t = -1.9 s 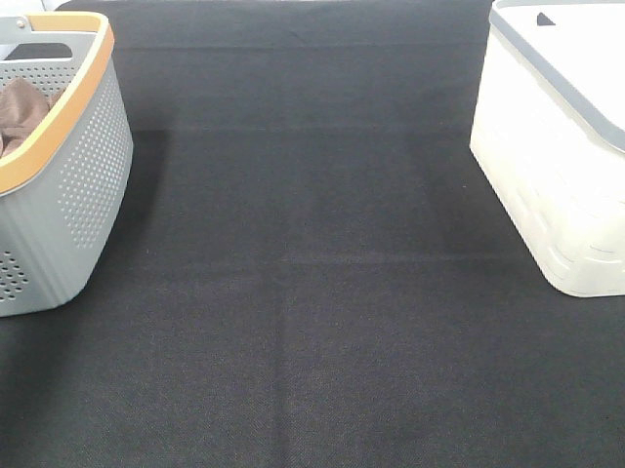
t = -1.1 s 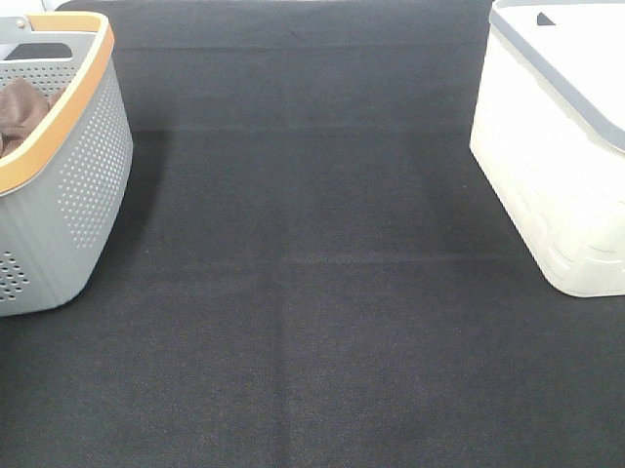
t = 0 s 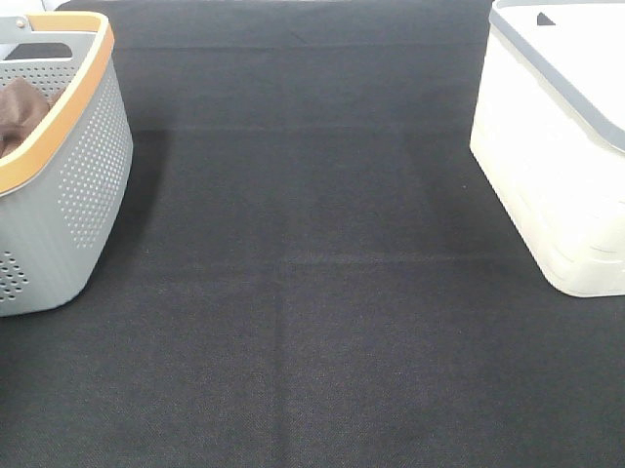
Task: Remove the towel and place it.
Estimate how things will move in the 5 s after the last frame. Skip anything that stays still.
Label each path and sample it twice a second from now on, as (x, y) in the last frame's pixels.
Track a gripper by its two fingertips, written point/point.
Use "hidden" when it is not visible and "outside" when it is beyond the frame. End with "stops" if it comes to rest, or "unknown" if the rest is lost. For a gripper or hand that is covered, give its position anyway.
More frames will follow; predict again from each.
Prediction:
brown towel: (12, 122) (12, 122) (9, 114) (9, 96) (34, 49) (87, 10) (156, 18) (305, 73) (310, 71) (314, 63) (322, 63)
right gripper: outside outside outside outside outside outside (484, 68)/(492, 59) (350, 56)/(369, 50) (343, 83)/(367, 67) (338, 114)/(368, 83) (336, 133)/(367, 94)

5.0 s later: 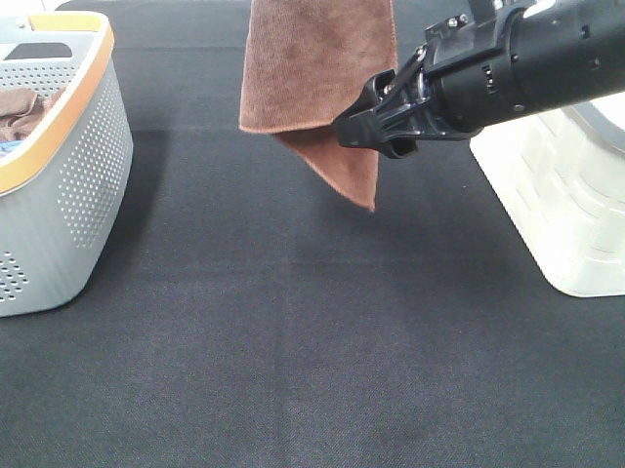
brown towel: (322, 63) (317, 67) (324, 67) (317, 75) (305, 92) (300, 91) (298, 57) (289, 35) (306, 80) (319, 137) (311, 172)
left gripper: outside outside outside outside outside outside outside outside outside (191, 106)/(198, 104) (181, 168)/(189, 166)
right gripper: (336, 133)/(367, 94) (343, 119)/(366, 90) (353, 116)/(360, 106) (355, 123)/(360, 117) (363, 135)/(368, 128) (385, 97)/(390, 92) outside outside outside (451, 105)/(444, 103) (454, 164)/(446, 163)

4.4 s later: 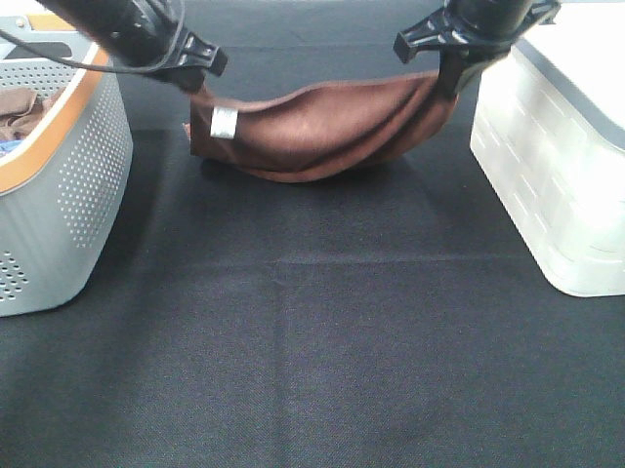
brown towel: (320, 130) (312, 165) (304, 200) (301, 236) (309, 264) (305, 266) stops
left gripper: (193, 94)/(200, 92) (183, 156)/(191, 154) (173, 218)/(181, 216) (169, 271)/(178, 270) (186, 277)/(197, 274) (201, 244)/(213, 239) (157, 108)/(169, 100) (67, 139)/(78, 129) outside outside outside
right gripper: (450, 94)/(443, 92) (453, 152)/(446, 151) (456, 211)/(448, 210) (467, 265)/(449, 267) (500, 280)/(441, 290) (500, 237)/(437, 245) (505, 193)/(478, 187) outside outside outside outside

